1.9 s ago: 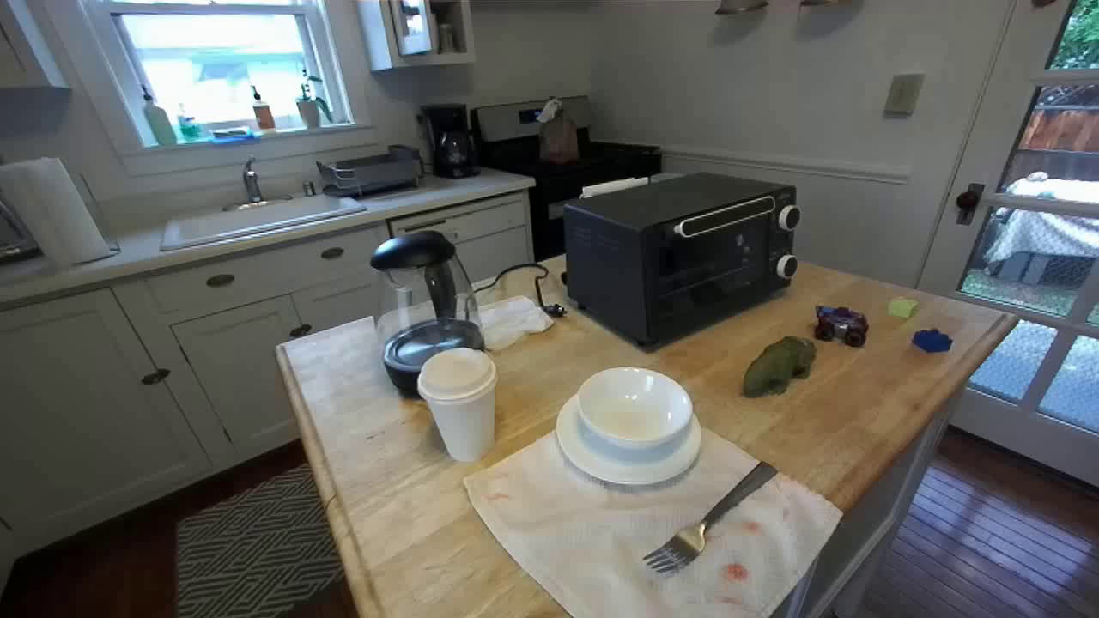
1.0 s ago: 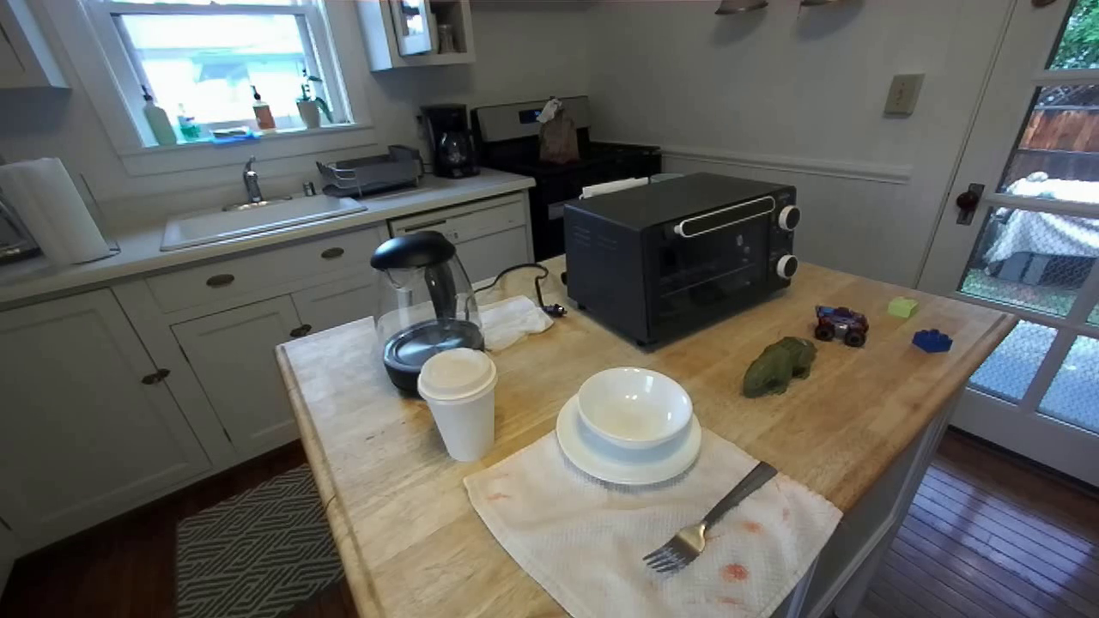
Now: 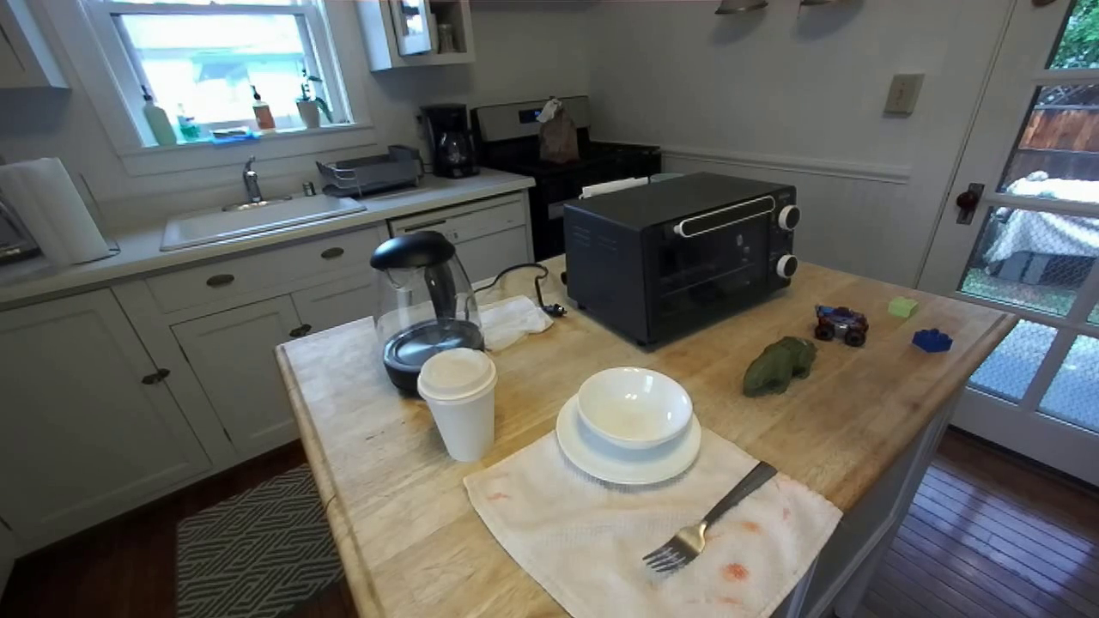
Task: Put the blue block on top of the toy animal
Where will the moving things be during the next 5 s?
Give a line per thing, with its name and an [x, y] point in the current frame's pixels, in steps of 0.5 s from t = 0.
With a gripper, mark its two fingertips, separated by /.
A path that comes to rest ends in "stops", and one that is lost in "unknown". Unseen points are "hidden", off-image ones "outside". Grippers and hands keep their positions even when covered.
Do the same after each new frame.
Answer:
gripper: outside outside outside outside outside outside/[1043, 170] outside/[1034, 176] outside/[1033, 220] [1055, 254]/[994, 256] [1047, 256]/[988, 258] [1057, 267]/[997, 272]

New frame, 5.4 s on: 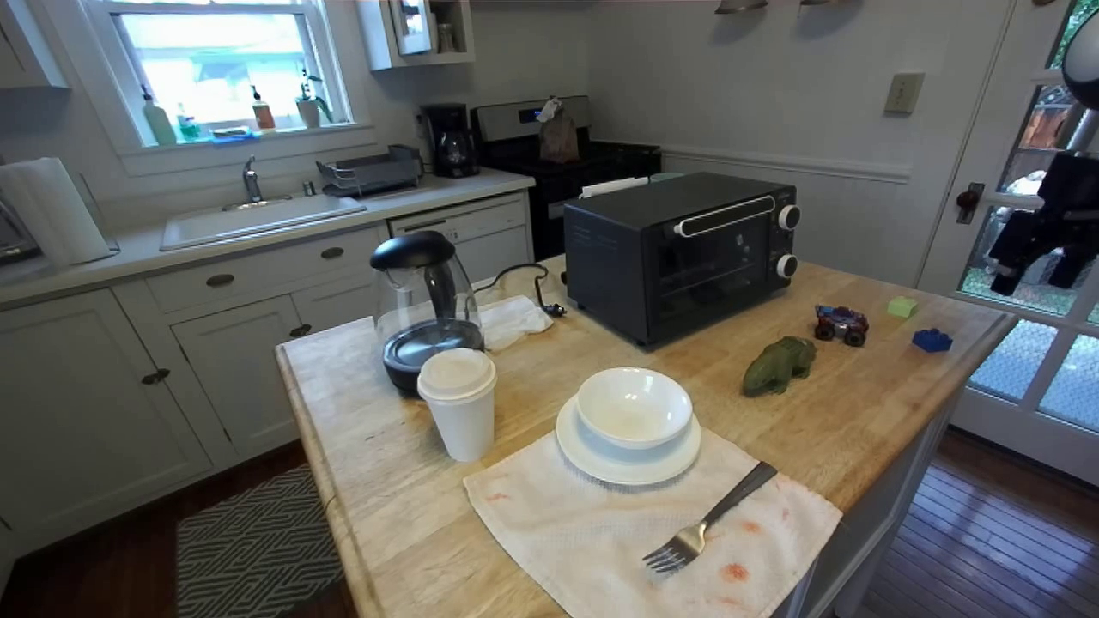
blue block: [931, 342] [931, 342] [931, 342] [931, 342] [931, 342] [931, 342] [931, 342] [926, 340] [920, 338] [913, 333] [900, 324]
gripper: [1058, 287]/[1004, 294] [1051, 294]/[1001, 303] [1046, 298]/[993, 305] [1009, 304]/[953, 303] [1000, 319]/[941, 318] [989, 336]/[931, 335] [971, 339]/[921, 339] [953, 343]/[931, 343] [942, 342]/[918, 341] [933, 338]/[905, 334] [927, 336]/[899, 332]

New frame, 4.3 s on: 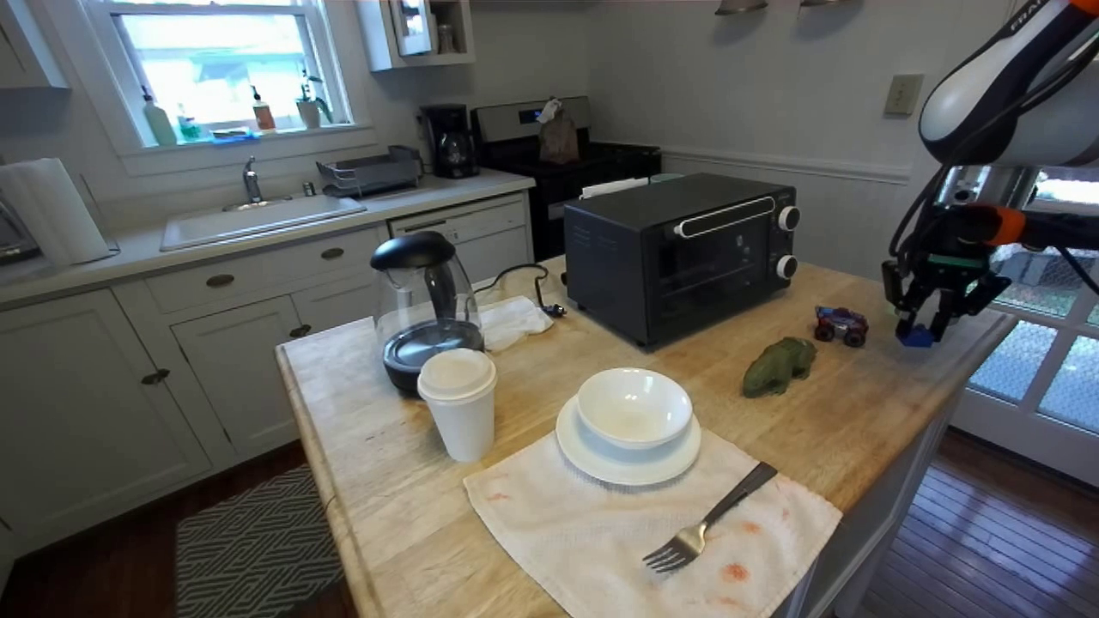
blue block: [917, 336] [904, 327] [890, 318] [874, 313] [859, 317] [827, 320] [805, 326] [795, 327] [786, 328] [788, 331] [788, 337]
gripper: [933, 339]/[906, 336] [933, 338]/[906, 335] [903, 320]/[874, 313] [891, 317]/[863, 310] [876, 323]/[847, 314] [842, 325]/[816, 315] [819, 331]/[795, 320] [809, 336]/[785, 326] [800, 334]/[777, 324] [801, 336]/[778, 326] [800, 343]/[777, 332]

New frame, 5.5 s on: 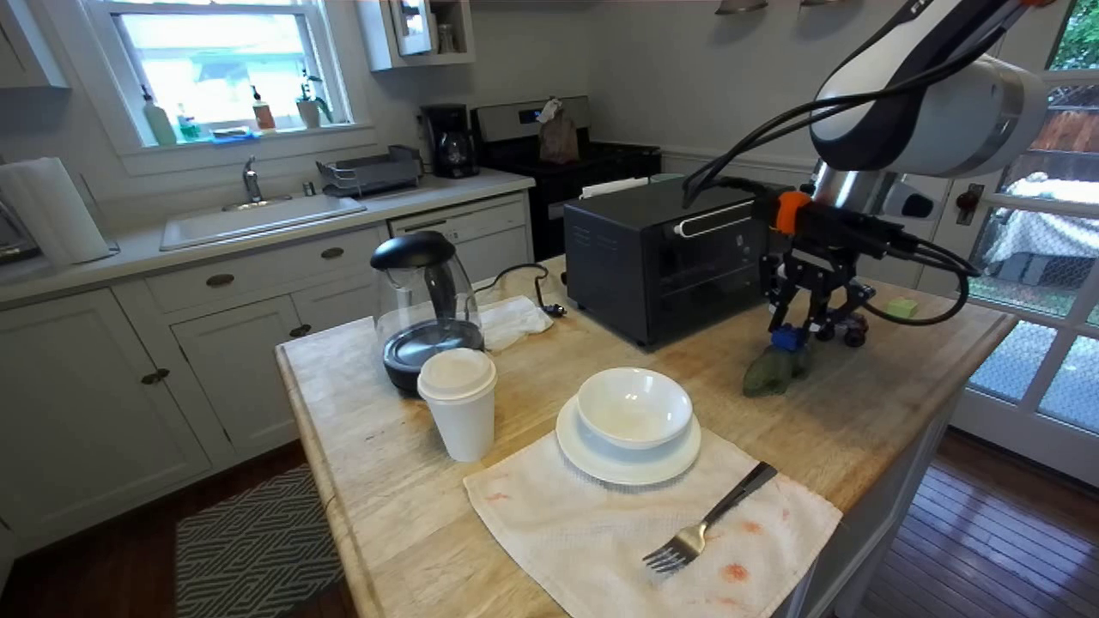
gripper: [800, 343]/[777, 332] [803, 346]/[780, 335] [803, 346]/[780, 335] [812, 349]/[774, 331] [826, 349]/[764, 321] [828, 349]/[766, 321] [823, 348]/[770, 324] [822, 338]/[762, 311] [808, 342]/[769, 323] [799, 341]/[776, 330] [796, 339]/[773, 329]

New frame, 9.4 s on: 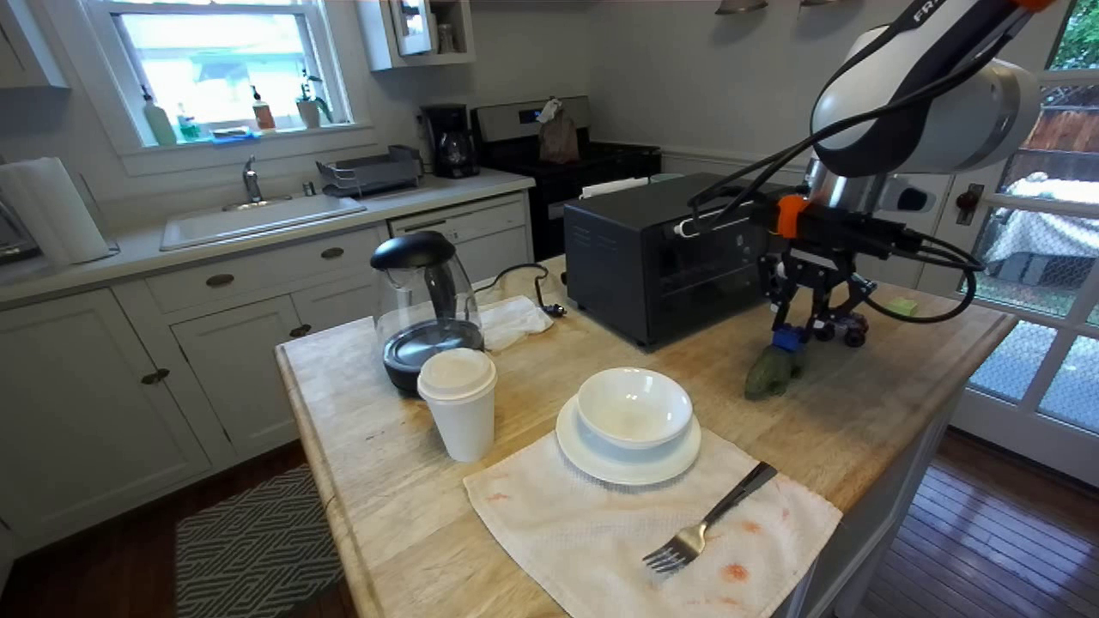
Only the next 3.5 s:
gripper: [805, 340]/[780, 331] [804, 344]/[779, 335] [806, 345]/[777, 334] [826, 347]/[765, 324] [829, 348]/[765, 324] [837, 334]/[766, 318] [849, 300]/[775, 298] [838, 275]/[776, 282]

